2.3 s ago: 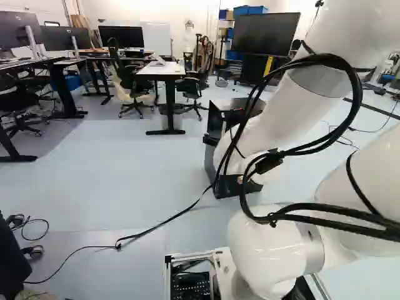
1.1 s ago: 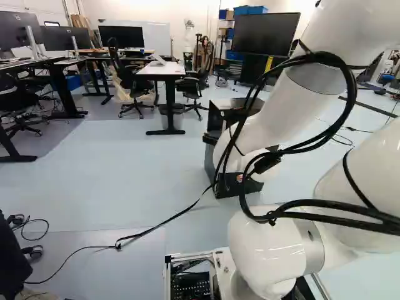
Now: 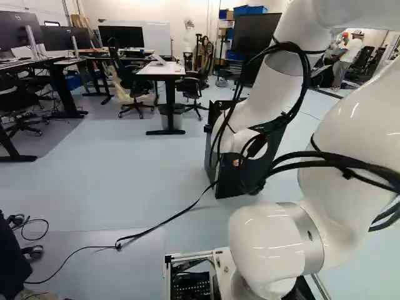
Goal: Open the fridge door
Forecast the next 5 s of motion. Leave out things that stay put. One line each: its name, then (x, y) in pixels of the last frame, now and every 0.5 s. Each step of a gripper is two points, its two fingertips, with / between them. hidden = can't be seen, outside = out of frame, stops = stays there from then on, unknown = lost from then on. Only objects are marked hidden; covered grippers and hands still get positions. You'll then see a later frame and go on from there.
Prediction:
robot gripper: (255, 126)/(252, 148) (249, 124)/(247, 145) (244, 122)/(242, 143) (239, 121)/(238, 141) (236, 120)/(234, 140) (233, 119)/(231, 139) (230, 118)/(229, 138) stops

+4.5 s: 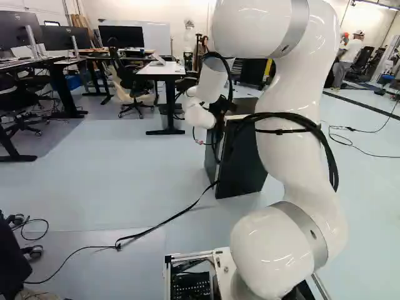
black mini fridge door: (246, 158) (246, 158) (246, 158) (246, 158) (246, 158) (246, 158) (247, 160) (250, 163) (253, 167) (259, 171) (262, 172)
robot gripper: (229, 119)/(228, 139) (229, 119)/(229, 140) (231, 119)/(229, 141) (232, 120)/(230, 141) (233, 120)/(231, 142) (234, 121)/(232, 142) (237, 124)/(236, 146) (243, 131)/(244, 153) (249, 137)/(252, 159) (251, 147)/(257, 171) (256, 147)/(264, 169)

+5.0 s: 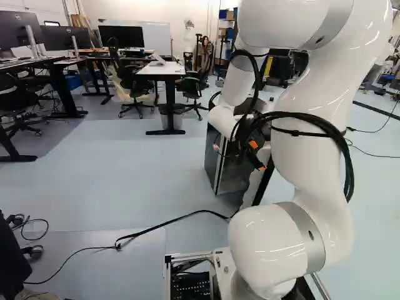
black mini fridge door: (262, 172) (265, 172) (266, 173) (272, 174) (281, 175) (289, 175) (294, 175) stops
black cord: (136, 235) (136, 235) (136, 235) (138, 238) (142, 242) (149, 246) (155, 250) stops
robot gripper: (256, 147)/(264, 169) (263, 144)/(273, 166) (272, 142)/(280, 164) (285, 141)/(294, 162) (301, 140)/(309, 161) (315, 138)/(323, 159) (322, 137)/(330, 157) (320, 137)/(328, 157) (313, 137)/(320, 157) (306, 137)/(313, 158) (304, 137)/(310, 159)

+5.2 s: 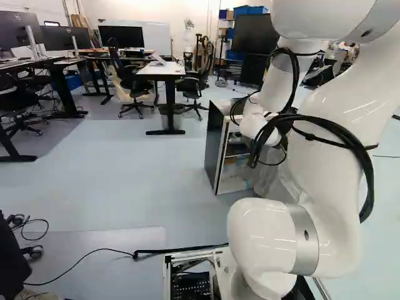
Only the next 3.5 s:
robot gripper: (304, 137)/(310, 159) (302, 137)/(309, 158) (301, 136)/(306, 157) (296, 135)/(299, 156) (289, 135)/(291, 157) (281, 136)/(281, 158) (274, 138)/(272, 160) (266, 140)/(264, 162)

